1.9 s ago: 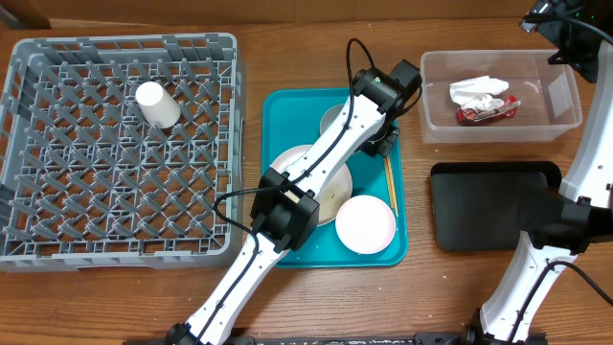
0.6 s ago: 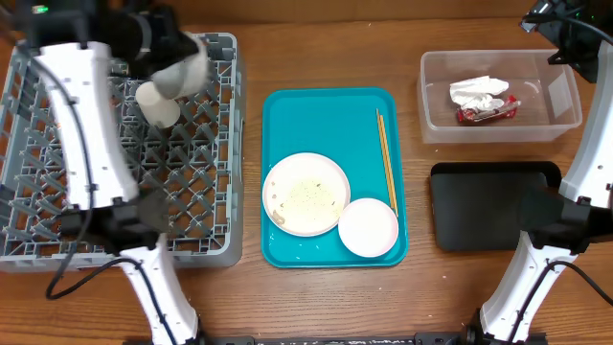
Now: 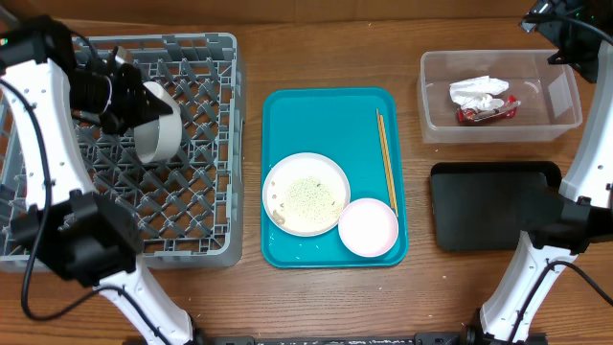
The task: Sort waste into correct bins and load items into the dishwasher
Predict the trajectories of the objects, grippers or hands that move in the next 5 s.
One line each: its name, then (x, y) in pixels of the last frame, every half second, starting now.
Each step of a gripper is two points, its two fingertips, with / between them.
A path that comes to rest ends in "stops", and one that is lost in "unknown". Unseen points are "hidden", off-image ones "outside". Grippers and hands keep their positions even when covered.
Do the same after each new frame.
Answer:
grey bowl: (158, 125) (163, 132) (167, 133) (169, 129) (154, 133) (139, 153) (138, 156) (138, 157) (142, 160) stops
robot's left gripper: (172, 113)/(173, 113) (185, 125)/(185, 125) (168, 124)/(168, 124) (173, 121)/(173, 121) (161, 137)/(162, 135) (108, 185)/(139, 151) (104, 152)/(106, 150) (131, 143)/(131, 143) (140, 173)/(140, 173) (168, 133)/(188, 123) (216, 131)/(252, 121)

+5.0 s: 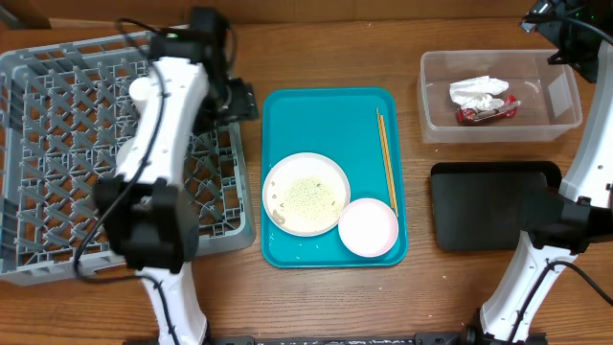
robot's left gripper: (214, 129)/(250, 119) (230, 140)/(243, 136) (237, 144)/(239, 143) (237, 153)/(239, 153) (233, 157)/(239, 156) (211, 139)/(238, 138) (289, 132)/(315, 134) (368, 200)/(397, 221) (370, 234)/(394, 257) (366, 245)/(379, 260) (373, 247)/(379, 253)

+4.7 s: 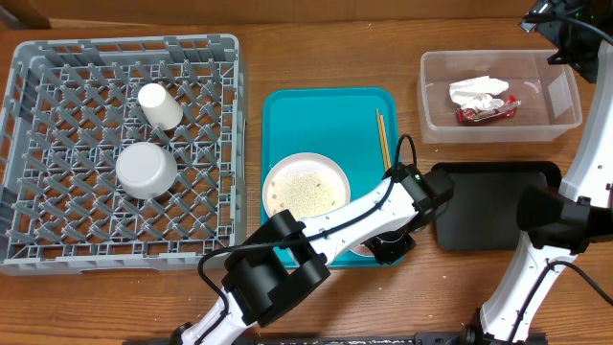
pink bowl: (368, 227) (375, 218) (391, 199) (290, 119) (183, 82) (111, 67) (102, 67) (112, 78) (108, 87) (105, 98) (101, 109)
robot's left gripper: (369, 245)/(379, 258) (376, 249)/(377, 249) (408, 220)/(408, 220) (335, 97)/(336, 97) (182, 69)/(182, 69) (92, 48)/(92, 48) (95, 53)/(95, 53) (101, 64)/(101, 64) (102, 71)/(102, 71) (100, 92)/(98, 84) (78, 129)/(81, 114)

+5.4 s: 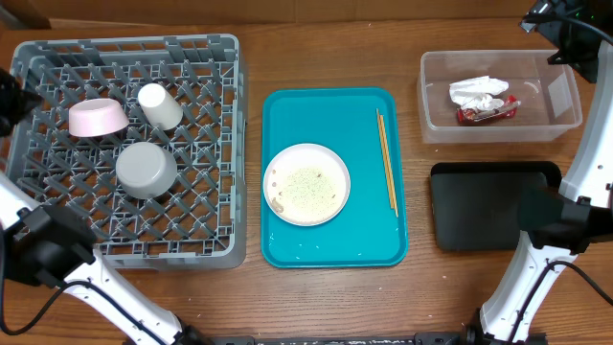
robot's left gripper: (41, 97)/(41, 96) (72, 91)/(72, 91) (78, 105)/(78, 105) (89, 127)/(90, 127) (87, 121)/(87, 120) (128, 74)/(172, 50) (176, 78)/(231, 68) (61, 105)/(108, 67) stops
robot's right gripper: (531, 27)/(577, 62) (531, 27)/(577, 62) (531, 27)/(577, 62) (531, 27)/(577, 62) (531, 27)/(577, 62) (531, 27)/(577, 62) (531, 27)/(577, 62) (531, 16)/(575, 52) (429, 39)/(454, 52) (324, 145)/(350, 139) (337, 164)/(355, 160)

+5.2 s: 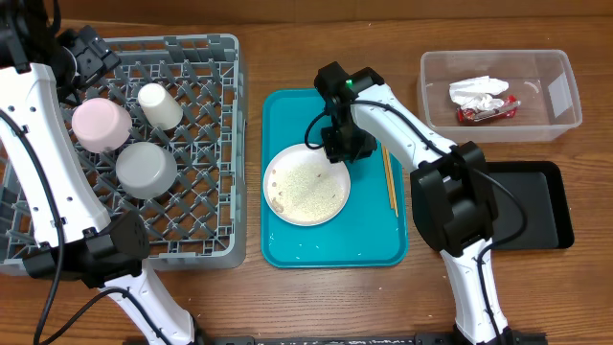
pale pink plate with food scraps: (306, 185) (316, 177) (330, 164) (333, 162) (333, 162) (340, 158) (340, 158) (338, 159) (337, 158) (341, 151) (337, 145)
robot's right gripper: (338, 162)/(353, 159) (343, 165)/(356, 163) (368, 136)/(383, 136) (323, 131)/(335, 128) (280, 188)/(291, 181) (294, 185)/(303, 180) (281, 176)/(299, 166) (296, 180)/(304, 176) (300, 177)/(300, 177) (306, 158)/(306, 158) (306, 153)/(306, 153)

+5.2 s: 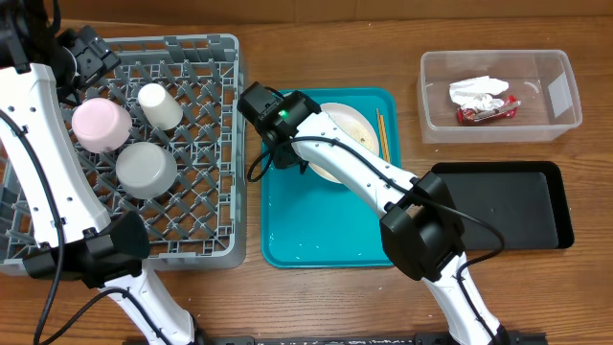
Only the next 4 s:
pale pink plate with food scraps: (335, 143) (336, 148) (338, 151) (339, 152) (343, 151) (350, 143) (355, 131) (389, 120) (461, 125)
robot's right gripper: (303, 151)/(303, 151) (299, 162)/(303, 161) (294, 166)/(303, 163) (301, 171)/(306, 169) (308, 166)/(308, 166) (317, 155)/(317, 155) (313, 150)/(313, 150) (347, 123)/(347, 123) (420, 107)/(420, 107)

